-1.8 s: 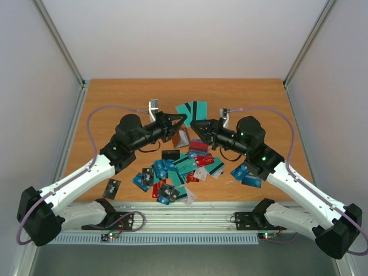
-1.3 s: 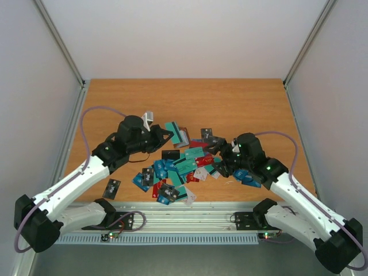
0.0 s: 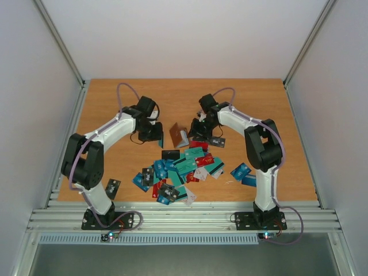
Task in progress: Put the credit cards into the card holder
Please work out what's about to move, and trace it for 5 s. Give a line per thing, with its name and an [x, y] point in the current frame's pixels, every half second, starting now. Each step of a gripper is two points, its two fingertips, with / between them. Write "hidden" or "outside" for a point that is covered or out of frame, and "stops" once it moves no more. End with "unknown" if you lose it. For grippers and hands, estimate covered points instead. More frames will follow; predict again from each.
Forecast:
teal card with black stripe: [161, 140] [161, 140] [157, 138] [153, 136] [155, 136] [163, 136] hidden [144, 117] [153, 135] [156, 140] [156, 140]
brown card holder: [179, 136] [179, 136] [175, 136] [172, 136] stops
robot's left gripper: [160, 138]/[160, 138] [160, 139]/[160, 139] [156, 147]/[156, 147] [147, 131]/[147, 131] [154, 132]/[154, 132] [166, 135]/[166, 135] [157, 134]/[157, 134] [143, 116]/[143, 116] [154, 137]/[154, 137] [155, 141]/[155, 141] [156, 140]/[156, 140]
robot's right gripper: [187, 136]/[191, 137] [174, 133]/[178, 133] [163, 137]/[168, 136] [173, 131]/[178, 131] [175, 127]/[178, 127] [162, 128]/[165, 127] [156, 131]/[158, 130] [158, 135]/[161, 135] [157, 132]/[160, 132] [160, 127]/[162, 127] [171, 128]/[175, 127]

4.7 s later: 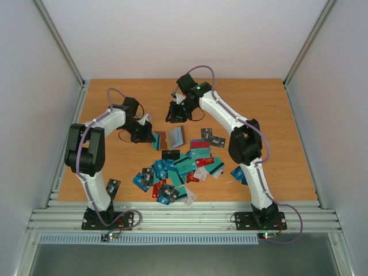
teal card with black stripe: [156, 141] [156, 140] [156, 140] [156, 140] [155, 136] [152, 136] [153, 136] [153, 137] [150, 138] [149, 135] [156, 125]
robot's left gripper: [155, 141]/[155, 141] [156, 140]/[156, 140] [156, 140]/[156, 140] [156, 140]/[156, 140] [155, 137]/[155, 137] [150, 136]/[150, 136] [153, 134]/[153, 134] [153, 136]/[153, 136] [151, 141]/[151, 141] [148, 132]/[148, 132] [156, 125]/[156, 125]
robot's right gripper: [165, 120]/[168, 120] [175, 137]/[179, 136] [174, 138]/[179, 137] [172, 138]/[177, 138] [162, 137]/[167, 136] [154, 136]/[159, 135] [156, 134]/[162, 134] [152, 129]/[158, 130] [155, 124]/[161, 125] stops

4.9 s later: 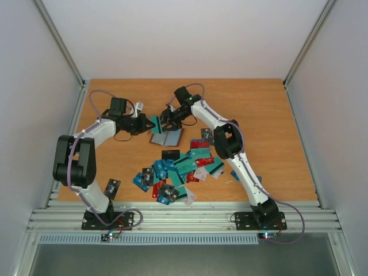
teal card with black stripe: [156, 125] [159, 128] [160, 131] [157, 133] [154, 136] [151, 132] [148, 129] [149, 131] [150, 131] [151, 132] [151, 134]
brown card holder: [167, 137] [168, 136] [168, 136] [164, 136] [160, 136] [156, 135] [155, 135] [155, 135] [156, 136] stops
robot's left gripper: [156, 126]/[156, 126] [159, 127]/[159, 127] [160, 131]/[160, 131] [156, 133]/[156, 133] [153, 136]/[153, 136] [151, 134]/[151, 134] [148, 129]/[148, 129] [148, 131]/[148, 131] [150, 131]/[150, 131] [151, 132]/[151, 132] [151, 134]/[151, 134]
robot's right gripper: [156, 126]/[161, 127] [164, 122]/[169, 124] [171, 119]/[178, 120] [167, 141]/[174, 143] [165, 139]/[171, 141] [164, 132]/[170, 133] [165, 133]/[170, 133] stops

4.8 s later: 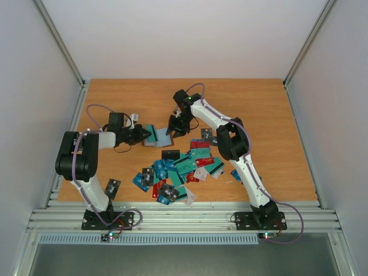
teal card with black stripe: [151, 133] [151, 137] [151, 138] [151, 139] [151, 141] [151, 141] stops
brown card holder: [158, 137] [158, 139] [158, 140] [157, 140] [157, 140] [157, 140] [156, 141] [155, 142] [153, 142] [149, 143] [149, 143]
robot's left gripper: [151, 134]/[151, 134] [151, 137]/[151, 137] [151, 138]/[151, 138] [152, 138]/[152, 138] [152, 141]/[152, 141] [153, 142]/[153, 142] [156, 140]/[156, 140] [156, 143]/[158, 141] [153, 144]/[159, 141] [147, 145]/[156, 141] [149, 144]/[159, 141]

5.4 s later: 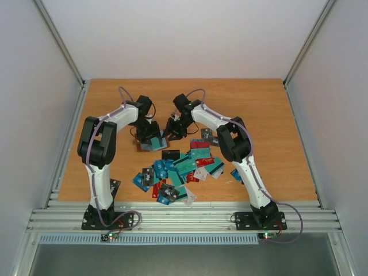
teal card with black stripe: [155, 143] [163, 143] [163, 142] [164, 141] [165, 141] [167, 141] [169, 141] [169, 140] hidden hidden hidden
brown card holder: [152, 141] [160, 141] [161, 141] [161, 141] [162, 142] [163, 142] [166, 140] stops
robot's left gripper: [153, 143]/[162, 140] [160, 143]/[169, 140] [160, 137]/[165, 136] [160, 140]/[160, 140] [160, 145]/[160, 145] [162, 144]/[162, 144] [166, 140]/[166, 140] [154, 128]/[154, 128] [141, 140]/[141, 140] [141, 140]/[141, 140] [144, 140]/[146, 139]
robot's right gripper: [162, 137]/[167, 138] [171, 136]/[179, 137] [171, 134]/[178, 134] [167, 132]/[173, 133] [166, 135]/[172, 136] [165, 136]/[170, 137] [164, 138]/[170, 138] [162, 134]/[168, 134] [150, 136]/[156, 136] [148, 136]/[154, 137] [157, 132]/[163, 130]

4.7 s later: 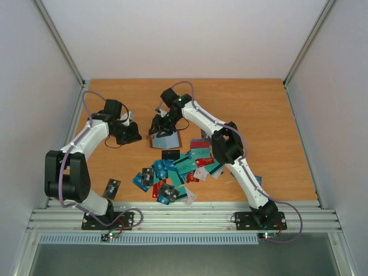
white credit card: [188, 196] [188, 196] [188, 196] [188, 196] [188, 196] [188, 196] [187, 197] [187, 197] [192, 190] [204, 179] [213, 148]
robot's left gripper: [141, 138]/[142, 138] [149, 150]/[154, 149] [160, 173]/[165, 173] [177, 180]/[180, 180] [177, 184]/[180, 185] [177, 189]/[180, 190] [179, 189]/[181, 190] [179, 189]/[182, 190] [181, 188]/[183, 189] [187, 171]/[191, 172] [186, 144]/[194, 145]
robot's right gripper: [149, 134]/[155, 134] [171, 141]/[178, 140] [195, 175]/[203, 175] [198, 190]/[206, 192] [189, 196]/[198, 197] [187, 201]/[196, 202] [184, 201]/[191, 202] [186, 201]/[189, 202] [189, 197]/[190, 197] [202, 183]/[202, 183] [217, 153]/[217, 153]

